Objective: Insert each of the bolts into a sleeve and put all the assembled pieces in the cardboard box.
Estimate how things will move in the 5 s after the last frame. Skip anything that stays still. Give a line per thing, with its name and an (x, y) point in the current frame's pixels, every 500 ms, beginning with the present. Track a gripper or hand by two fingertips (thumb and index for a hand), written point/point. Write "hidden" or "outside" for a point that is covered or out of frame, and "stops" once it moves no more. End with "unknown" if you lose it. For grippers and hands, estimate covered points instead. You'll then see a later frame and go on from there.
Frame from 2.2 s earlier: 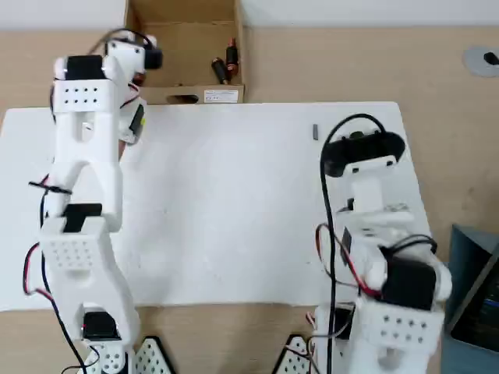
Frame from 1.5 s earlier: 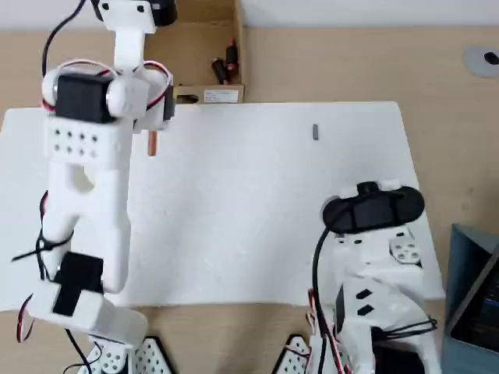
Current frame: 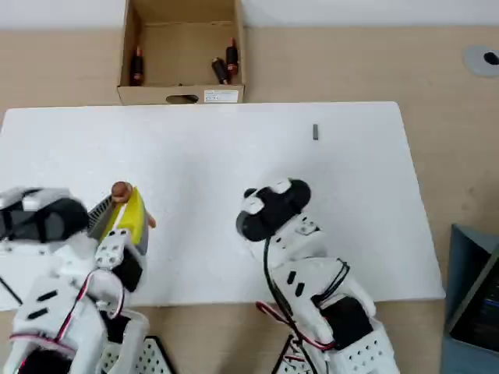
copper-coloured bolt: (136, 206) (157, 203) (179, 200) (191, 202) (197, 209) (208, 221) (218, 232) (225, 236) (228, 235) (241, 225) (272, 205)
left gripper: (115, 195)/(133, 188) (136, 193)/(154, 185) (156, 190)/(174, 182) (167, 191)/(185, 183) (176, 199)/(193, 191) (187, 211)/(205, 206) (196, 222)/(215, 221) (191, 224)/(213, 230) (170, 216)/(191, 217) (119, 210)/(126, 209) (118, 225)/(127, 225)
right gripper: (257, 217)/(271, 207) (240, 225)/(253, 214) (222, 233)/(236, 221) (215, 236)/(228, 224) (215, 236)/(228, 224) (215, 238)/(228, 225) (216, 239)/(229, 227) (217, 238)/(230, 226) (219, 237)/(232, 225) (233, 230)/(247, 219) (266, 214)/(280, 205)

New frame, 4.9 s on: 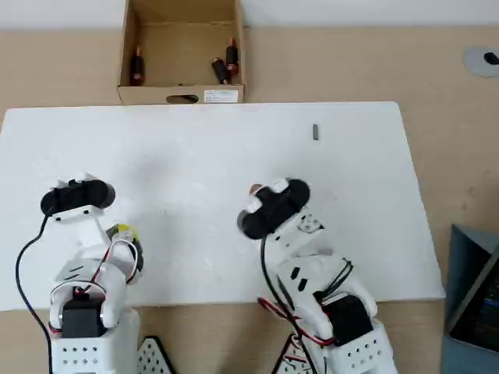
copper-coloured bolt: (268, 206) (281, 202) hidden hidden hidden hidden hidden (160, 66) (150, 68) stops
black sleeve: hidden hidden hidden hidden hidden hidden hidden (166, 79) (153, 81) stops
right gripper: (263, 216)/(277, 206) (275, 198)/(290, 189) (265, 139)/(279, 132) (250, 83)/(264, 77) (216, 51)/(229, 44) (188, 55)/(201, 45) (179, 64)/(199, 43) (177, 56)/(209, 14) (183, 43)/(215, 6) (214, 50)/(242, 6) (292, 55)/(318, 23)

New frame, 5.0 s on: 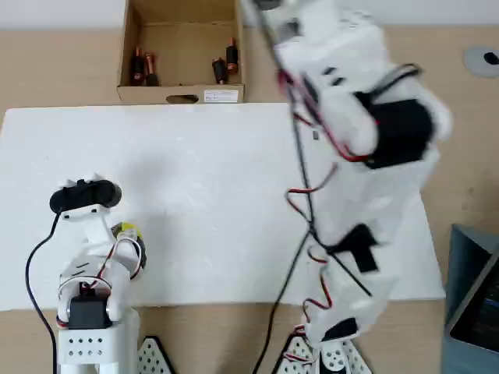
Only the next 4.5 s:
right gripper: (292, 55)/(318, 23) (341, 117)/(361, 106) (338, 159)/(354, 154) (321, 197)/(336, 193) (309, 221)/(322, 217) (303, 223)/(316, 218) stops
human hand: outside outside outside outside outside outside outside outside (466, 367)/(476, 319) (470, 357)/(481, 309)

